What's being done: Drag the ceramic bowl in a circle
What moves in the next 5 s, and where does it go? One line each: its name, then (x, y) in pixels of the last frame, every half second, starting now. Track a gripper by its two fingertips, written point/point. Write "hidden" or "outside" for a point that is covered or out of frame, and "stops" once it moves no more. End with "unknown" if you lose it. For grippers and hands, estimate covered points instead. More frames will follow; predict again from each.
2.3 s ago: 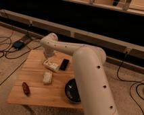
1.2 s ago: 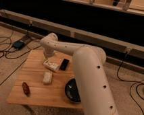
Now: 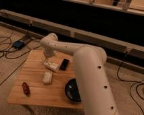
black ceramic bowl: (77, 91) (77, 91) (77, 91) (77, 91) (77, 91) (77, 91) (77, 90) (76, 88) (79, 81) (71, 77) (63, 80)
robot's right gripper: (54, 58)/(43, 65) (61, 62)/(48, 69) (68, 69)/(54, 74) (71, 77)/(56, 81) (70, 83)/(55, 87) (70, 85)/(55, 88) (69, 86)/(57, 89) (65, 87)/(62, 87) (66, 84)/(66, 84) (60, 80)/(59, 80) (52, 84)/(51, 84)

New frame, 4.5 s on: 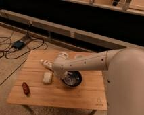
black ceramic bowl: (71, 77) (63, 80) (71, 86) (79, 91) (80, 86) (76, 80) (66, 82) (66, 90) (74, 94) (81, 91) (78, 88)
robot's right gripper: (60, 80)/(59, 80) (52, 84)/(51, 84) (57, 89)/(56, 90) (66, 91)/(65, 91) (73, 86)/(72, 86) (64, 81)/(63, 81) (52, 85)/(51, 85) (49, 92)/(48, 92) (63, 93)/(62, 93) (70, 89)/(69, 89) (66, 81)/(65, 81)

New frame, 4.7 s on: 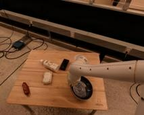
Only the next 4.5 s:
black ceramic bowl: (81, 88) (75, 88) (69, 88) (63, 88) (71, 92) (78, 92) (80, 86) (78, 82) (77, 82) (77, 81)
robot's right gripper: (69, 86)/(68, 86) (63, 80)/(62, 80) (52, 84)/(52, 84) (51, 91)/(50, 91) (58, 94)/(57, 94) (67, 92)/(66, 92) (70, 85)/(65, 85) (71, 81)/(59, 84) stops

